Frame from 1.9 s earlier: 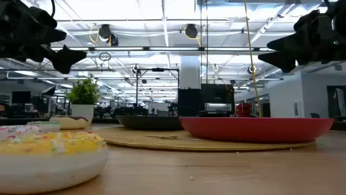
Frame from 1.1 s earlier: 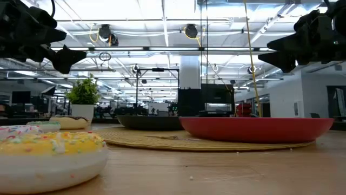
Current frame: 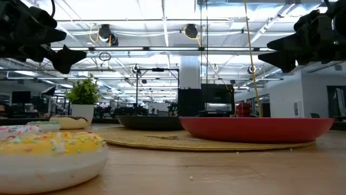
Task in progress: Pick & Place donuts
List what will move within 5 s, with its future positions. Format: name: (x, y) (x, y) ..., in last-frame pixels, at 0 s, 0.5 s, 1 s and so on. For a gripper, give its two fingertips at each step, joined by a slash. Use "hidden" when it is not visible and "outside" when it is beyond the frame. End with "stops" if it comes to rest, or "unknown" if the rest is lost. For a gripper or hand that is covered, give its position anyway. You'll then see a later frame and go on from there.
robot's right gripper: (265, 52)/(258, 62) (265, 52)/(258, 62) (265, 52)/(258, 62) (265, 52)/(258, 62) (265, 52)/(258, 62) (265, 49)/(259, 64) (258, 56)/(262, 68) (255, 96)/(263, 96) (264, 114)/(271, 111) (269, 119)/(276, 114) (270, 125)/(279, 121)

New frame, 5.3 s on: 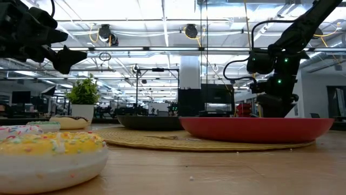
mint-frosted donut with chocolate drizzle: hidden hidden (244, 96) (240, 73) (252, 90) (256, 110) (255, 113) (255, 110) (255, 110) (256, 113) (257, 114)
robot's right gripper: (269, 128)/(278, 124) (270, 127)/(275, 125) (248, 103)/(252, 106) (240, 68)/(238, 76) (258, 86)/(251, 92) (270, 125)/(262, 126) (268, 107)/(252, 112) (263, 97)/(247, 103) (261, 100)/(248, 104) (263, 92)/(246, 100) (253, 78)/(235, 87)

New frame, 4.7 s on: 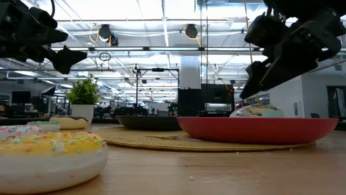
robot's right gripper: (258, 89)/(242, 97) (265, 59)/(239, 74) outside/(285, 22) outside outside outside outside outside outside outside outside

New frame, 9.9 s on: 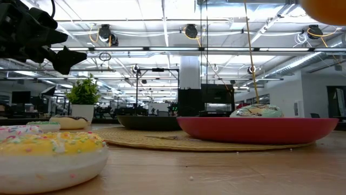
white-frosted donut: (338, 2) (300, 1) (279, 42) (268, 56) (271, 30) (267, 1) hidden (254, 43) (264, 79) (276, 99) (283, 115)
robot's right gripper: outside outside/(291, 10) (283, 50)/(263, 61) (286, 78)/(268, 84) (291, 32)/(264, 51) outside outside (276, 58)/(255, 64) (289, 89)/(265, 88) (298, 106)/(275, 102) (310, 123)/(286, 117)

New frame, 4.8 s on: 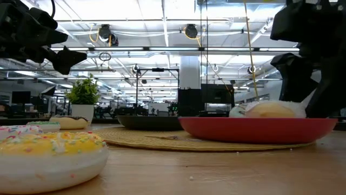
white-frosted donut: (282, 115) (285, 116) (287, 118) (289, 113) (289, 84) (301, 109) (302, 110) (309, 110) (318, 112) (313, 110) (297, 111)
red plate: (258, 130) (260, 130) (262, 130) (264, 130) (264, 130) (264, 130) (264, 130) (265, 130) (268, 131) (267, 131) (258, 129)
robot's right gripper: (304, 122)/(282, 115) (317, 123)/(290, 119) (323, 125)/(289, 120) (322, 112)/(288, 111) (316, 78)/(286, 89) (328, 105)/(294, 112) (337, 104)/(305, 117) (339, 102)/(311, 119) outside/(302, 114) (344, 103)/(303, 115) (320, 105)/(295, 115)

